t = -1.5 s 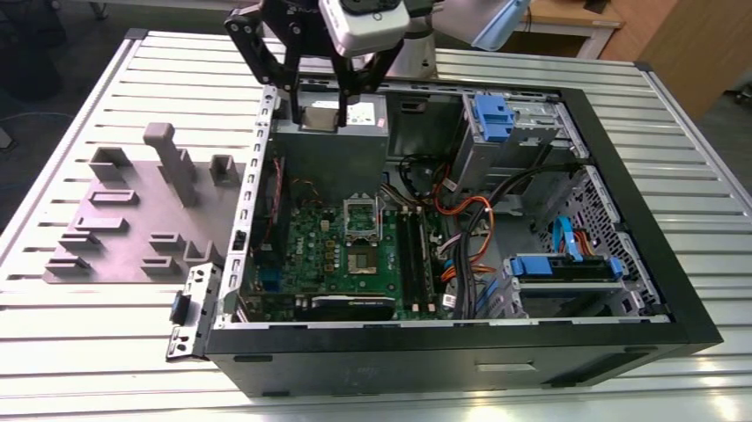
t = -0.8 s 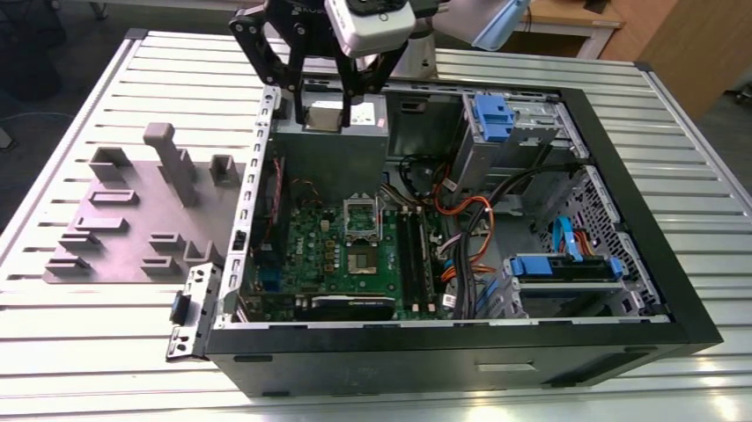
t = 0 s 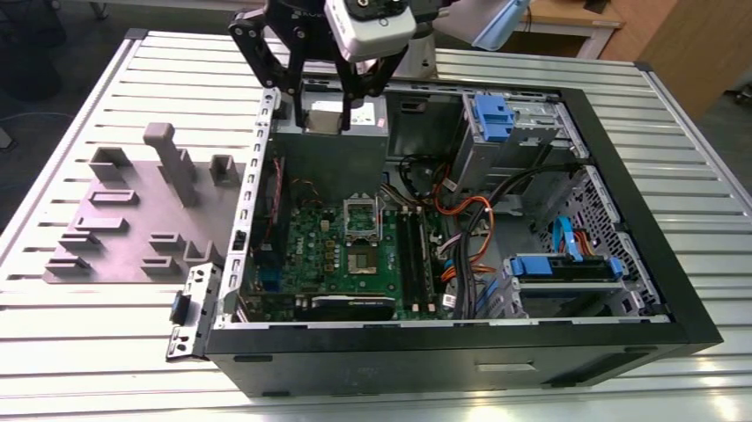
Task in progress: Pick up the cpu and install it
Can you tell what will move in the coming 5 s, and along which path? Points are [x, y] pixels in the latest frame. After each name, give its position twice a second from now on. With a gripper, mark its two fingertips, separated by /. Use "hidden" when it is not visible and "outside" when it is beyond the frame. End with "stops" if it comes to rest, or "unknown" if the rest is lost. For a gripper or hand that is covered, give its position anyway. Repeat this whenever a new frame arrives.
square silver CPU chip: [323, 122] [327, 126] [332, 130] [336, 134] [341, 138] [346, 143] [350, 149] [354, 155] [355, 161] [356, 168] [357, 174]
gripper: [346, 128]/[307, 126] [353, 130]/[314, 127] [356, 133]/[318, 130] [357, 140]/[319, 137] [366, 145]/[328, 143] [368, 149]/[331, 148] [372, 155]/[335, 154] [375, 160]/[339, 159] [376, 166]/[340, 165] [376, 173]/[341, 173] [377, 181]/[343, 180]

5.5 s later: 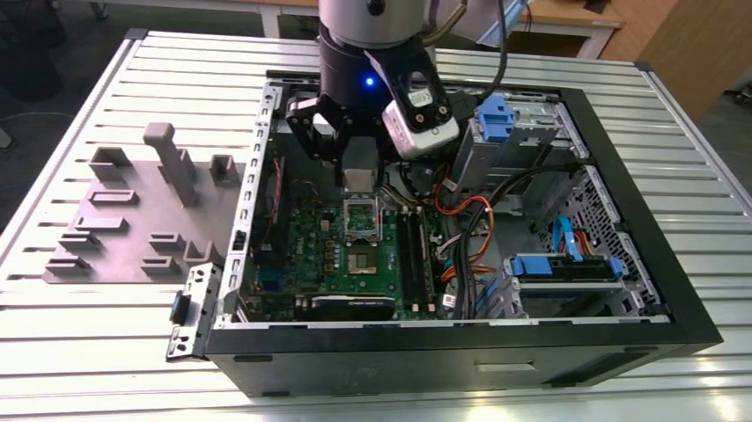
square silver CPU chip: [358, 181] [358, 183] [358, 186] [358, 189] [358, 192] [358, 197] [358, 201] [358, 204] stops
gripper: [379, 185]/[345, 185] [379, 186]/[345, 186] [379, 187]/[345, 187] [379, 194]/[345, 194] [378, 197]/[345, 197] [378, 199]/[346, 199] [378, 206]/[346, 206] stops

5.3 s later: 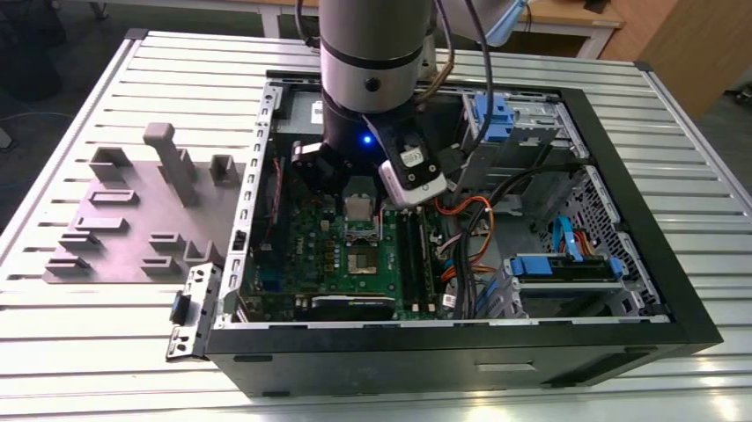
square silver CPU chip: [358, 209] [362, 215] [365, 221] [368, 231] [368, 233] [368, 236] [368, 241] [367, 244] stops
gripper: [378, 213]/[346, 213] [380, 222]/[348, 222] [388, 231]/[357, 232] [388, 234]/[357, 234] [388, 235]/[357, 236] [388, 240]/[357, 241] [387, 244]/[357, 244] stops

